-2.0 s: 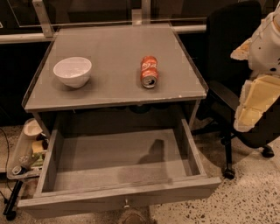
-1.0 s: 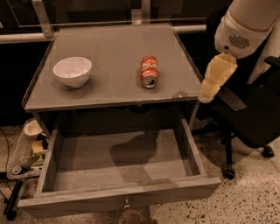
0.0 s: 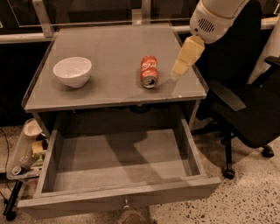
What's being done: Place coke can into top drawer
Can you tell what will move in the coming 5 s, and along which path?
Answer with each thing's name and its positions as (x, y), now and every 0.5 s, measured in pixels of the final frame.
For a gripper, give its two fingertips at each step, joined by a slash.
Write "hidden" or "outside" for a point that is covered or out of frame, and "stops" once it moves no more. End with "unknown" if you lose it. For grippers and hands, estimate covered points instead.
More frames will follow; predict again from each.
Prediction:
robot gripper with yellow fingers: (175, 78)/(204, 35) (156, 70)/(193, 39) (149, 68)/(189, 42) (146, 68)/(187, 43) (144, 70)/(185, 45) (142, 71)/(182, 47) (135, 75)/(175, 53) (130, 78)/(169, 58) (131, 79)/(165, 60) (136, 78)/(162, 62) (142, 78)/(159, 64)

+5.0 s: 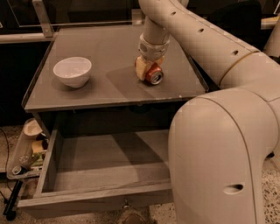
red coke can: (149, 70) (153, 71) (157, 71) (162, 75) (166, 89) (169, 99) (170, 101) (165, 114) (161, 129) (157, 132) (144, 139)
robot gripper with yellow fingers: (142, 78)/(159, 64) (145, 79)/(164, 65) (149, 80)/(169, 65) (152, 85)/(174, 70) (156, 98)/(178, 84) (159, 108)/(182, 94) (160, 110)/(183, 96) (155, 124)/(179, 112) (150, 139)/(175, 128) (146, 141)/(171, 131) (134, 148)/(157, 139)

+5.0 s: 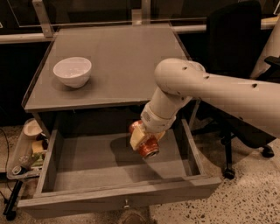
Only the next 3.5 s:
red coke can: (144, 139) (141, 142) (138, 146) (138, 147) (136, 148) (133, 150) stops
robot gripper with yellow fingers: (134, 148)/(157, 139) (131, 151)/(154, 142) (128, 154)/(151, 147) (127, 153)/(150, 149) (125, 154)/(147, 151) (123, 155)/(145, 152) stops

